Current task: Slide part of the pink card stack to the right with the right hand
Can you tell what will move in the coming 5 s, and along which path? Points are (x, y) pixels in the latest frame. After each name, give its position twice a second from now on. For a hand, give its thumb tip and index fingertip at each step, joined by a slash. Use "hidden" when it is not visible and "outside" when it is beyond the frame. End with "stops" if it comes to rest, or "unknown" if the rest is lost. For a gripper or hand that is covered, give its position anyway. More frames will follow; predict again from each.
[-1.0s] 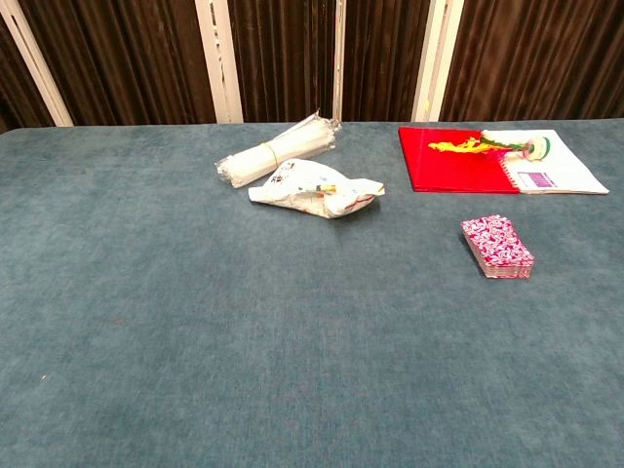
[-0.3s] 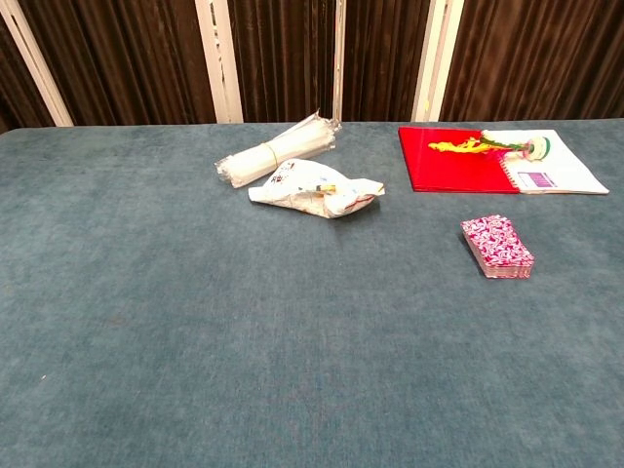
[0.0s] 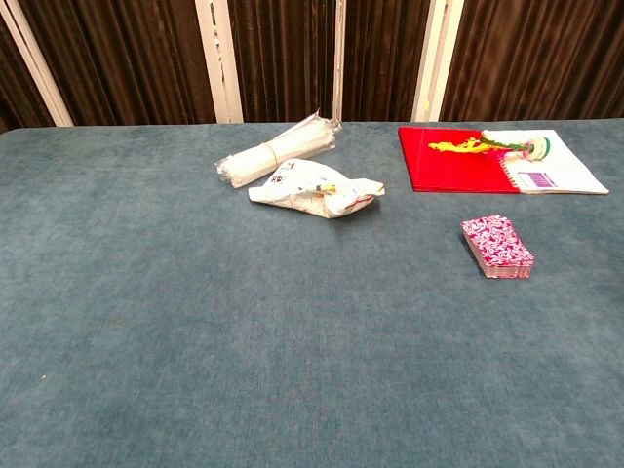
pink patterned card stack: (497, 243) (497, 243) (497, 243) (498, 243) (498, 245) (502, 248) (546, 232) (568, 246) (559, 246) (556, 246) (555, 243)
pink patterned card stack: (496, 249) (496, 249) (496, 249) (497, 249) (497, 250) (501, 253) (545, 238) (567, 251) (560, 252) stops
right robot hand: outside (591, 264)/(526, 162) (515, 272)/(461, 189) (508, 280)/(461, 207) (504, 280)/(470, 221) (507, 279)/(474, 223) (551, 266)/(516, 207) (570, 279)/(537, 221) (575, 278)/(535, 213) (571, 275)/(529, 210) (570, 271)/(532, 213)

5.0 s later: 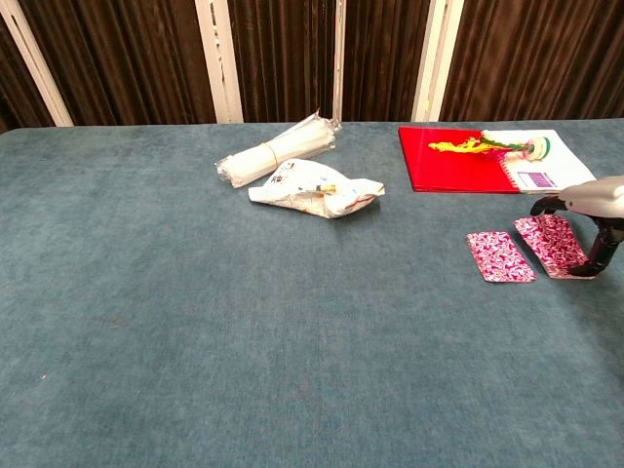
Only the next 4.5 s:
pink patterned card stack: (555, 243) (556, 244) (556, 245) (556, 245) (551, 247) (542, 246) (517, 249) (501, 297) (508, 326) (508, 326)
right robot hand: (570, 271)/(532, 213) (572, 269)/(537, 217) (577, 266)/(537, 204) (578, 273)/(537, 210) (571, 273)/(537, 221) (562, 272)/(529, 221) (540, 279)/(502, 222) (530, 331)/(480, 266) (565, 355)/(493, 268) (622, 278)/(606, 191)

